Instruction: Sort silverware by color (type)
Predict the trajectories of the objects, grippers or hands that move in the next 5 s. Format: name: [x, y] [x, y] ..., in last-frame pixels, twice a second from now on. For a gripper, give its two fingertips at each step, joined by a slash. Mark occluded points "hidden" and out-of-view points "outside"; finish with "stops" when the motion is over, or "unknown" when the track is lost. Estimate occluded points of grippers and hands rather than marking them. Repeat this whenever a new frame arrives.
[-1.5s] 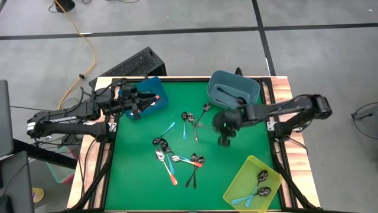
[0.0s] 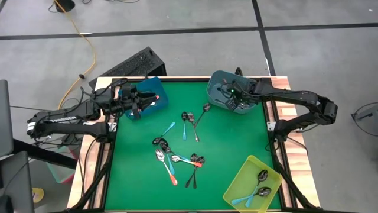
robot's left gripper: [156, 94]/[156, 98] [156, 95]/[156, 98] [156, 95]/[156, 98] [156, 95]/[157, 98] [156, 95]/[157, 98] [156, 95]/[157, 98] [156, 95]/[157, 98] [157, 101]/[157, 105] [157, 113]/[158, 117] [160, 119]/[160, 124] [173, 119]/[176, 124]
robot's right gripper: [235, 95]/[235, 95] [233, 94]/[233, 94] [232, 95]/[233, 95] [233, 97]/[233, 97] [232, 98]/[233, 97] [229, 96]/[231, 94] [221, 89]/[223, 87] [213, 111]/[214, 109] [219, 144]/[220, 141] [215, 155]/[216, 152] [213, 156]/[214, 153]

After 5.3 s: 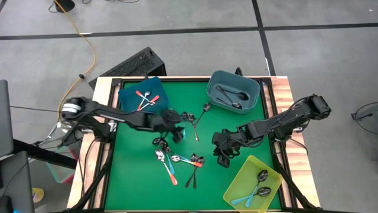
robot's left gripper: [181, 122]/[184, 127] [184, 127]/[188, 131] [186, 130]/[190, 133] [187, 133]/[187, 133] [189, 131]/[189, 131] [186, 125]/[187, 125] [185, 122]/[188, 123] [182, 122]/[186, 125] [181, 124]/[185, 126] [182, 127]/[182, 127] [186, 127]/[186, 127]

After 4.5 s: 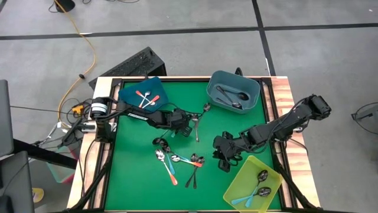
teal-handled spoon: [180, 125] [179, 129] [177, 134] [175, 140] [178, 137] [181, 136] [185, 136] [186, 137] [196, 135] [207, 133] [216, 136]
robot's left gripper: [182, 127]/[182, 127] [186, 127]/[186, 127] [185, 125]/[185, 125] [177, 140]/[177, 140] [178, 133]/[178, 133] [183, 138]/[183, 138] [188, 137]/[188, 137] [190, 137]/[190, 137] [192, 132]/[192, 132] [191, 123]/[191, 126] [185, 120]/[187, 124]
robot's right gripper: [212, 158]/[213, 154] [210, 152]/[211, 148] [203, 139]/[204, 135] [198, 130]/[199, 121] [194, 131]/[194, 120] [193, 130]/[193, 120] [193, 131]/[193, 122] [195, 129]/[195, 127] [197, 128]/[197, 127] [201, 130]/[201, 129] [214, 141]/[215, 140]

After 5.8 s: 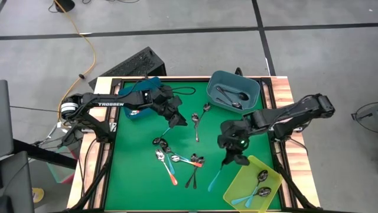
teal-handled spoon: [220, 172] [240, 162] [244, 171] [248, 181] [250, 184] [251, 182] [251, 182] [250, 183] [248, 184] [246, 184] [244, 185]
robot's right gripper: [226, 165]/[226, 164] [250, 156]/[250, 155] [264, 167]/[264, 166] [258, 176]/[259, 176] [259, 178]/[259, 178] [260, 176]/[260, 175] [260, 176]/[260, 175] [259, 177]/[260, 174] [259, 179]/[260, 175] stops

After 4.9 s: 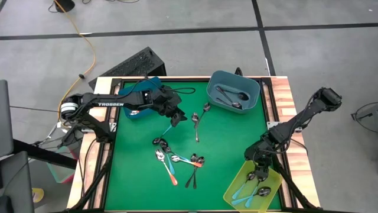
robot's left gripper: [184, 114]/[187, 119] [184, 114]/[187, 119] [184, 114]/[187, 119] [184, 114]/[187, 118] [184, 113]/[185, 118] [171, 102]/[172, 107] [154, 101]/[153, 108] [133, 95]/[134, 101] [132, 97]/[132, 103] [132, 96]/[132, 102] [138, 95]/[140, 100]
robot's right gripper: [260, 180]/[261, 176] [261, 182]/[262, 178] [253, 180]/[253, 177] [221, 142]/[220, 137] [205, 134]/[206, 129] [198, 133]/[201, 130] [201, 121]/[205, 118] [203, 121]/[208, 120] [194, 132]/[199, 130] [191, 134]/[195, 131] [186, 142]/[188, 137]

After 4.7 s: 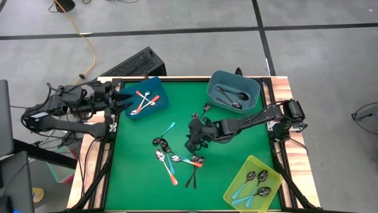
robot's left gripper: [134, 97]/[134, 103] [143, 94]/[146, 99] [163, 95]/[165, 101] [174, 93]/[175, 97] [175, 113]/[174, 119] [166, 150]/[161, 158] [165, 148]/[162, 157] [166, 140]/[165, 148] [167, 135]/[166, 144] stops
robot's right gripper: [186, 136]/[189, 132] [188, 142]/[189, 137] [189, 140]/[191, 135] [188, 149]/[189, 144] [180, 155]/[181, 149] [183, 160]/[184, 155] [187, 160]/[189, 155] [185, 156]/[187, 150] [183, 159]/[185, 151] [178, 163]/[180, 154] [178, 164]/[180, 156]

